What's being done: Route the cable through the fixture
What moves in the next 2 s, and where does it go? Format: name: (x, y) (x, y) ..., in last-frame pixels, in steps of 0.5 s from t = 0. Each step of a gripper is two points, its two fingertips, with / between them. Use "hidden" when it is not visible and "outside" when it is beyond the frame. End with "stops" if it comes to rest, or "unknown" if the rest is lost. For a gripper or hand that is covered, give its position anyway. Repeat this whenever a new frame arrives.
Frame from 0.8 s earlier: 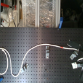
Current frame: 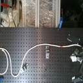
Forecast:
white cable with red tape: (30, 50) (29, 49) (27, 48) (24, 46) (23, 45)
robot's right gripper: (82, 24)/(82, 23) (82, 23)/(82, 22) (78, 20)/(79, 19) (72, 24)/(72, 23) (69, 21)/(69, 21)

